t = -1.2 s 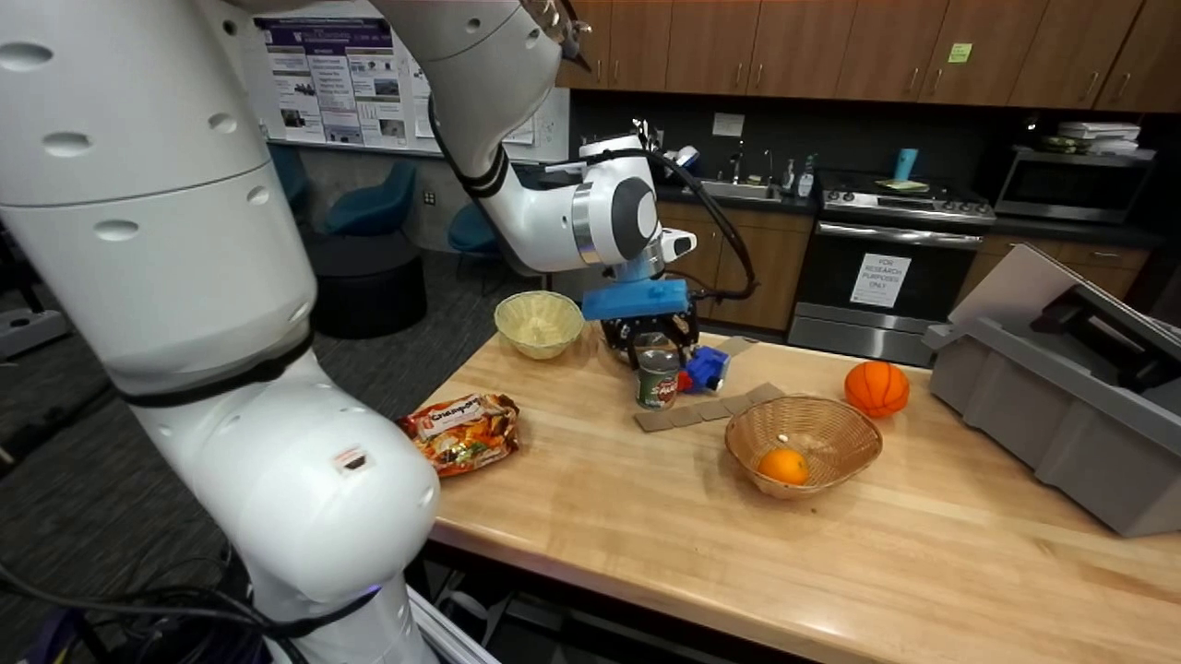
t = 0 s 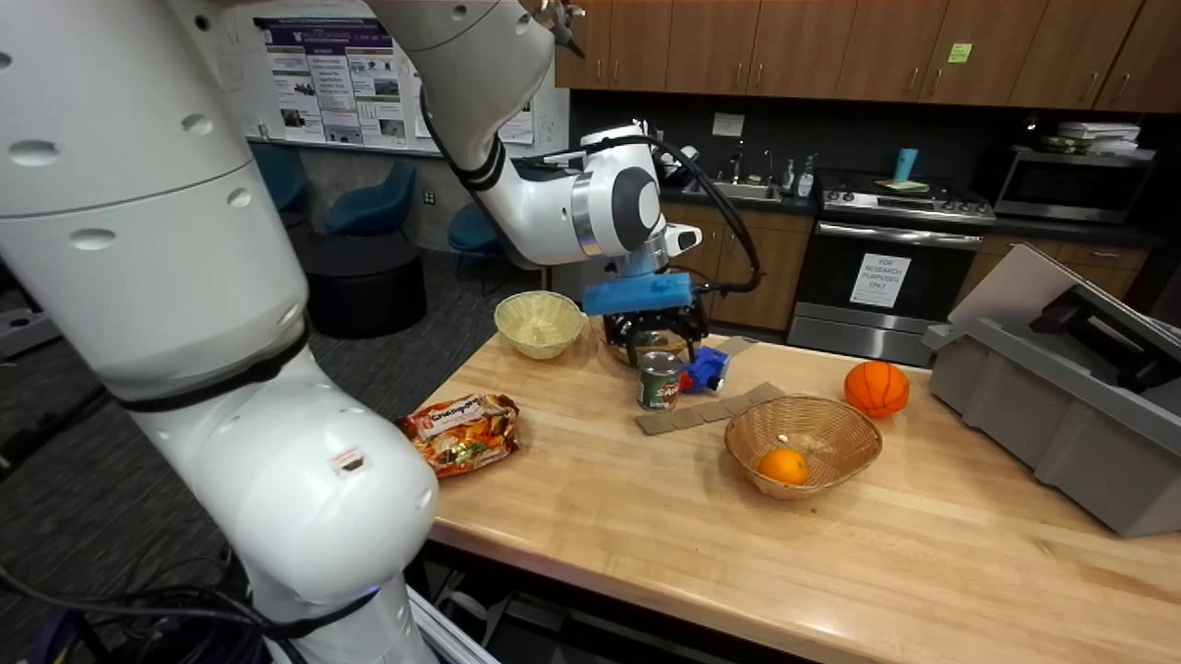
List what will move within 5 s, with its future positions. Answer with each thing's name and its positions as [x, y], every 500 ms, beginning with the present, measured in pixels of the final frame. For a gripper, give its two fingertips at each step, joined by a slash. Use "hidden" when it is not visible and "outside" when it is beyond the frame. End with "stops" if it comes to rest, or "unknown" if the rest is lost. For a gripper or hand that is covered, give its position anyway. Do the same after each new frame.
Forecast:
green-labeled tin can: [657, 380] [657, 380] [657, 380] [660, 381] [664, 382] [670, 380] [676, 380] [683, 380] [693, 379] [696, 357] [664, 321]
gripper: [692, 361]/[638, 365] [685, 367]/[632, 369] [681, 365]/[629, 366] [691, 374]/[638, 375] [696, 389]/[643, 388] [699, 382]/[651, 383] [700, 377]/[658, 378] [708, 376]/[667, 378] [719, 374]/[677, 378] [723, 351]/[680, 359] [688, 314]/[648, 324]

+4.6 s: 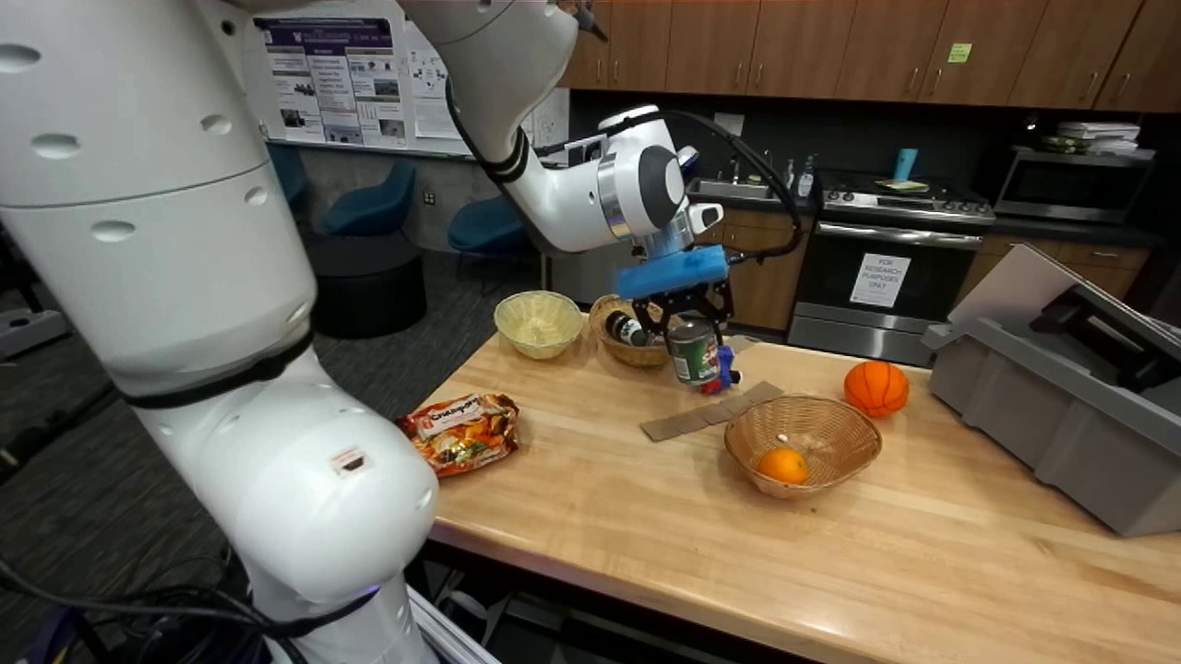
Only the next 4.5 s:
green-labeled tin can: [692, 350] [657, 314] [629, 290] [598, 280] [567, 275] [528, 282] [519, 301] [531, 319] [545, 323] [548, 323]
gripper: [718, 344]/[675, 352] [682, 308]/[641, 319] [653, 282]/[615, 296] [618, 272]/[582, 287] [584, 266]/[551, 284] [542, 270]/[512, 290] [525, 288]/[497, 308] [550, 301]/[516, 324] [571, 295]/[534, 319] [592, 265]/[551, 291]

